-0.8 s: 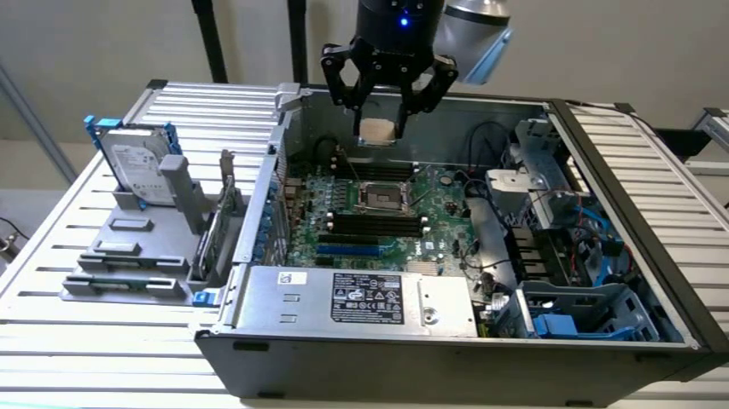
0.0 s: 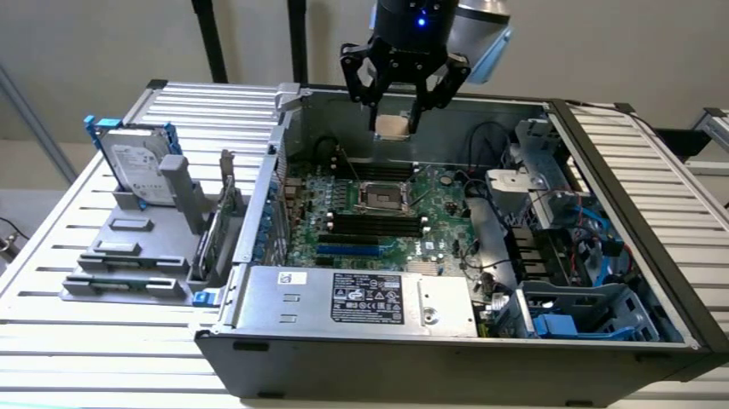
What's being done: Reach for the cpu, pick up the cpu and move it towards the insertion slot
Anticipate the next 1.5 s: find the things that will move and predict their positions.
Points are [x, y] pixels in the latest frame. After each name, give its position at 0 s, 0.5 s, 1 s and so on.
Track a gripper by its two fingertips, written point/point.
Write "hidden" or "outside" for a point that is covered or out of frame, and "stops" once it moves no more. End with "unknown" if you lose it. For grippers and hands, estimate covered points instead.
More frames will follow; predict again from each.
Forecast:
gripper: [408, 130]/[373, 128] [417, 127]/[382, 125] stops

